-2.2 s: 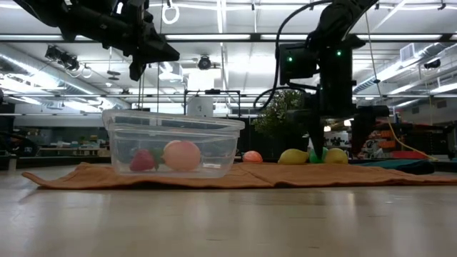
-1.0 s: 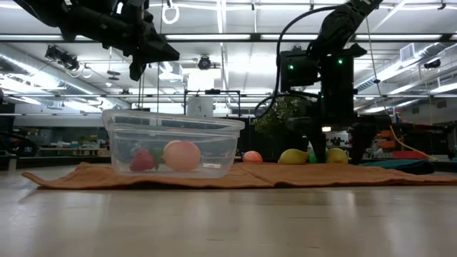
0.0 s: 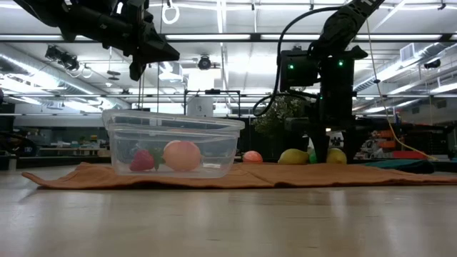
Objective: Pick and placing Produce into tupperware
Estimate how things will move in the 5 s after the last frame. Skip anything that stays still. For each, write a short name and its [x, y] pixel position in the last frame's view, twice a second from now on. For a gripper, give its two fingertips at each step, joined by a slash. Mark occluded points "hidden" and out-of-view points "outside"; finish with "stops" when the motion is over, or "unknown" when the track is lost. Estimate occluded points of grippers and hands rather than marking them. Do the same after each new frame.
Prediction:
yellow lemon: [335, 158] [329, 148] [343, 115] [354, 105] [354, 105] [355, 105] [355, 117] [347, 158] [344, 158] [341, 158] [339, 158]
orange cloth: [246, 175] [251, 173] [280, 165] [293, 163] [293, 163] [293, 163] [289, 165] [275, 171] stops
clear plastic container: [174, 144] [174, 144] [190, 145] [202, 145] stops
red strawberry: [145, 160] [145, 160] [161, 160] [176, 160] stops
pink-orange peach: [182, 156] [182, 156] [198, 156] [211, 156] stops
robot's right gripper: [323, 170]/[340, 169] [316, 155]/[332, 156] [326, 113]/[341, 117] [339, 113]/[354, 115] [340, 113]/[356, 116] [344, 114]/[360, 116] [341, 113]/[358, 116] [335, 116]/[352, 120] [335, 159]/[350, 158] [328, 167]/[344, 164] [325, 166]/[338, 164]

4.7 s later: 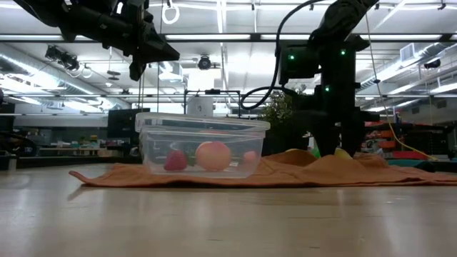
yellow lemon: [340, 158] [338, 158] [339, 141] [329, 112] [291, 79] [249, 55] [219, 51] [211, 71] [211, 89] [215, 113] [219, 137]
robot's left gripper: [178, 57]/[179, 56] [178, 58]/[179, 55] [178, 58]/[179, 55] [178, 57]/[179, 56] [178, 58]/[179, 56] [172, 52]/[172, 50] [159, 63]/[160, 61] [155, 70]/[155, 68] [153, 71]/[154, 70] [150, 64]/[151, 62] [150, 64]/[150, 62]
robot's right gripper: [326, 167]/[342, 165] [327, 166]/[337, 164] [330, 154]/[341, 153] [327, 112]/[339, 115] [272, 71]/[280, 80] [230, 36]/[234, 47] [210, 40]/[212, 51] [205, 73]/[206, 84] [209, 91]/[209, 99] [220, 133]/[216, 136] [218, 139]/[214, 142]

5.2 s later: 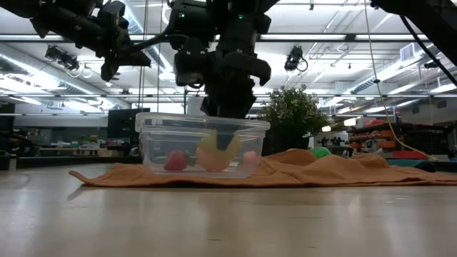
yellow lemon: [220, 146] [221, 146] [224, 150] [226, 153] [229, 157] stops
robot's right gripper: [220, 146]/[215, 149] [224, 148]/[218, 152] [229, 149]/[223, 153] [230, 149]/[224, 152] [225, 109]/[223, 113] [244, 114]/[250, 116] [272, 137]/[278, 136] [277, 146]/[287, 142] [282, 154]/[292, 149] [293, 163]/[302, 157] [293, 162]/[299, 159]

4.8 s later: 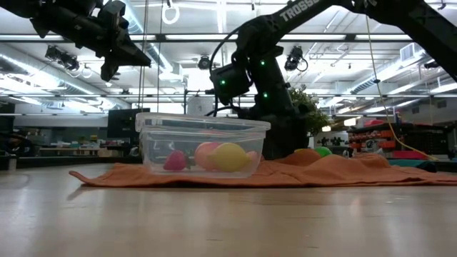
yellow lemon: [299, 156] hidden hidden hidden hidden hidden hidden hidden hidden [294, 155] [292, 150]
robot's right gripper: [293, 162]/[301, 157] [296, 161]/[298, 160] [295, 155]/[300, 152] [304, 153]/[311, 148] [307, 152]/[313, 147] [303, 157]/[309, 151] [298, 159]/[307, 152] [300, 163]/[309, 157] [299, 167]/[308, 162] [299, 167]/[305, 163] [295, 161]/[301, 157]

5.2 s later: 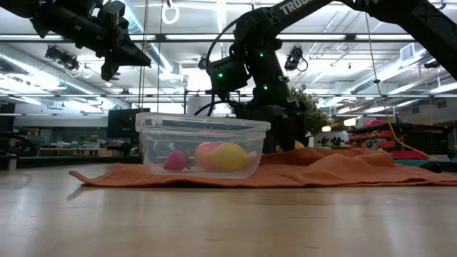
yellow lemon: [291, 148] [268, 114] [242, 64] [242, 64] [221, 81] [207, 100] [203, 121] [199, 143] [197, 156] [200, 156] [203, 156]
robot's right gripper: [294, 156]/[300, 153] [264, 118]/[271, 117] [246, 67]/[249, 74] [249, 66]/[246, 75] [231, 75]/[229, 84] [214, 111]/[212, 118] [196, 140]/[194, 144] [200, 154]/[197, 157] [211, 157]/[208, 159] [217, 125]/[215, 128] [242, 74]/[247, 78]

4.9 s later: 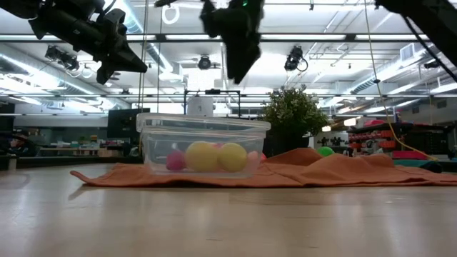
robot's right gripper: [231, 80]/[236, 84] [302, 78]/[311, 80] [339, 113]/[358, 115] [320, 128]/[349, 132] [310, 139]/[344, 141] [306, 155]/[340, 154] [309, 159]/[343, 158] [308, 167]/[343, 168] [309, 167]/[338, 169] [310, 169]/[335, 168] [306, 166]/[332, 164]

